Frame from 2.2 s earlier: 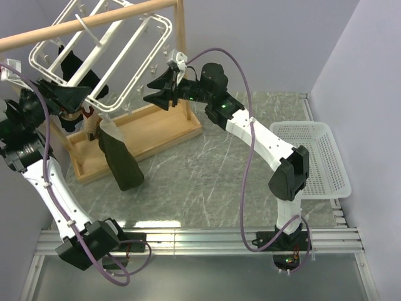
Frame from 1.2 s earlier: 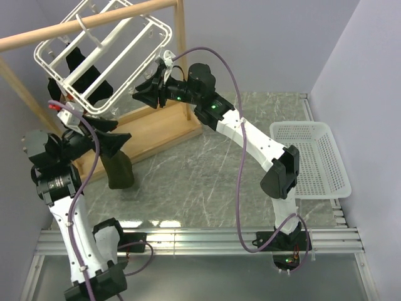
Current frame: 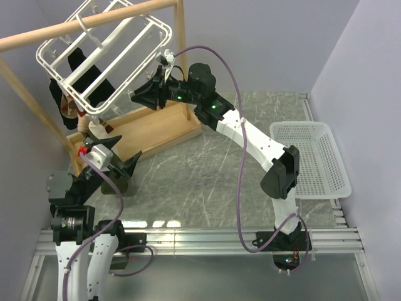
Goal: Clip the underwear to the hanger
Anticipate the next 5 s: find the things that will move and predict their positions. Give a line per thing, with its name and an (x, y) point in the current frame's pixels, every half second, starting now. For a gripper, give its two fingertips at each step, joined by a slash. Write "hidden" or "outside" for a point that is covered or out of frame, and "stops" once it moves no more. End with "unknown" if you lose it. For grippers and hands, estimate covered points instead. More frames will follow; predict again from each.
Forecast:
robot's left gripper: (122, 135)/(140, 150) (172, 143)/(183, 160) (174, 138)/(192, 156) (137, 118)/(164, 127) (144, 134)/(168, 141) (136, 119)/(155, 120) (138, 113)/(153, 114) (134, 107)/(149, 108) (127, 100)/(144, 101) (126, 95)/(137, 95) (128, 96)/(132, 95)
robot's right gripper: (131, 99)/(133, 93) (142, 86)/(149, 77) (156, 72)/(166, 64) (167, 67)/(178, 60) (163, 65)/(174, 57) (162, 85)/(172, 77) (163, 89)/(171, 80) (163, 88)/(171, 79) (163, 89)/(171, 80) (161, 87)/(168, 77) (160, 86)/(167, 76)

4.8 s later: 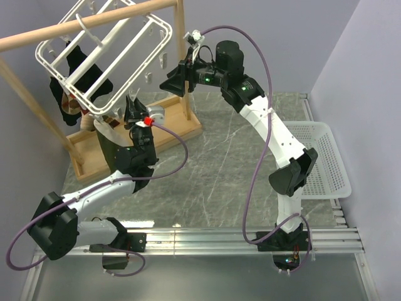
dark green underwear with beige waistband: (114, 152) (103, 152) (94, 152) (94, 151) (101, 152) (102, 152) (101, 152) (104, 152) stops
robot's left gripper: (130, 95)/(134, 95) (116, 98)/(120, 98) (112, 98)/(115, 97) (116, 98)/(125, 97) (109, 99)/(123, 96) (116, 97)/(121, 96) (122, 96)/(126, 96) (125, 97)/(130, 97) stops
robot's right gripper: (160, 86)/(167, 76) (155, 86)/(161, 76) (144, 91)/(148, 80) (144, 89)/(149, 78) (144, 88)/(149, 77) (144, 87)/(148, 77) (136, 96)/(139, 86) (142, 104)/(144, 97) (138, 93)/(140, 84) (130, 105)/(132, 94) (126, 102)/(129, 88)

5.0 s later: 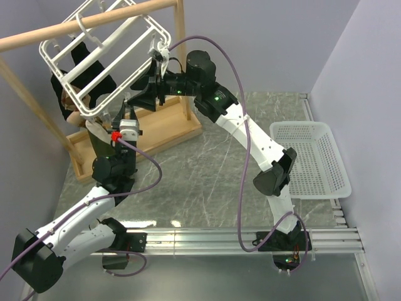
robot's left gripper: (127, 99)/(132, 100) (128, 99)/(132, 100) (129, 100)/(135, 100) (127, 102)/(143, 104) (123, 122)/(149, 133) (146, 151)/(158, 173) (151, 158)/(160, 179) (149, 153)/(158, 174) (150, 159)/(158, 180) (140, 151)/(145, 173) (130, 140)/(135, 162)
robot's right gripper: (126, 103)/(129, 89) (123, 107)/(126, 93) (123, 99)/(124, 96) (123, 97)/(124, 94) (124, 95)/(125, 93) (126, 95)/(127, 93) (125, 94)/(126, 92) (126, 93)/(127, 92) (124, 92)/(126, 91) (125, 94)/(127, 93) (127, 93)/(130, 92)

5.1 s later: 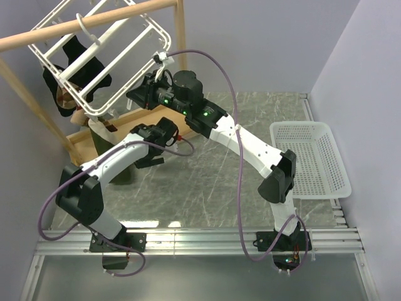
dark green underwear with beige waistband: (112, 152) (114, 149) (114, 151) (113, 152) (118, 151) (119, 150) (117, 151) (119, 149) (111, 152) (114, 149) (117, 150)
robot's left gripper: (130, 139)/(134, 161) (124, 125)/(128, 146) (123, 128)/(127, 148) (110, 135)/(117, 153) (115, 132)/(124, 151) (123, 131)/(133, 150) (127, 146)/(127, 146) (133, 164)/(133, 164) (104, 173)/(105, 176) (94, 170)/(98, 182) (110, 166)/(115, 183)
robot's right gripper: (128, 93)/(130, 92) (129, 93)/(131, 92) (131, 91)/(133, 90) (134, 89)/(136, 88) stops

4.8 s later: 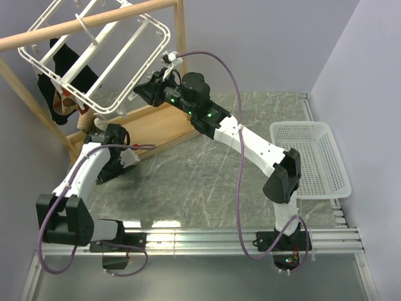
dark green underwear with beige waistband: (114, 149) (121, 152) (118, 150) (113, 150) (122, 153) (126, 155) (130, 152) (137, 146) (139, 136) (135, 129) (133, 121)
robot's left gripper: (93, 174)/(99, 184) (138, 151)/(142, 174) (129, 135)/(135, 156) (116, 143)/(121, 160) (124, 150)/(124, 150) (132, 167)/(132, 167) (131, 150)/(131, 150) (143, 143)/(143, 143) (150, 128)/(150, 128) (146, 125)/(146, 125) (144, 107)/(144, 107)
robot's right gripper: (135, 88)/(137, 87) (135, 88)/(137, 87) (135, 88)/(137, 86) (135, 87)/(137, 86) (135, 87)/(137, 86) (137, 85)/(139, 84) (137, 85)/(139, 84) (138, 86)/(140, 85) (139, 86)/(141, 85) (144, 83)/(146, 81) (146, 81)/(148, 79)

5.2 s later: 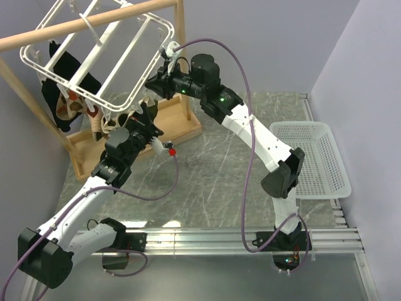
dark green underwear with beige waistband: (133, 117) (134, 114) (134, 113) (133, 113) (133, 113) (131, 113) (130, 117) (131, 125) (129, 126) (124, 130) (124, 130)
white plastic clip hanger: (98, 47) (102, 46) (99, 47) (97, 47) (98, 46) (103, 46) (105, 48) (105, 49) (108, 52) stops
robot's left gripper: (145, 104)/(145, 104) (144, 101)/(144, 101) (143, 98)/(143, 98) (143, 96)/(143, 96) (143, 95)/(143, 95) (141, 93)/(141, 94) (141, 96)/(139, 103) (138, 117)/(136, 128) (128, 118)/(131, 131) (100, 102)/(129, 122) (131, 120)/(153, 136)
robot's right gripper: (146, 84)/(147, 82) (147, 84)/(148, 82) (147, 84)/(149, 82) (147, 84)/(148, 82) (145, 90)/(150, 83) (144, 94)/(152, 85) (150, 104)/(160, 92) (160, 112)/(172, 95) (173, 120)/(185, 103) (204, 116)/(220, 99) (245, 124)/(265, 112)

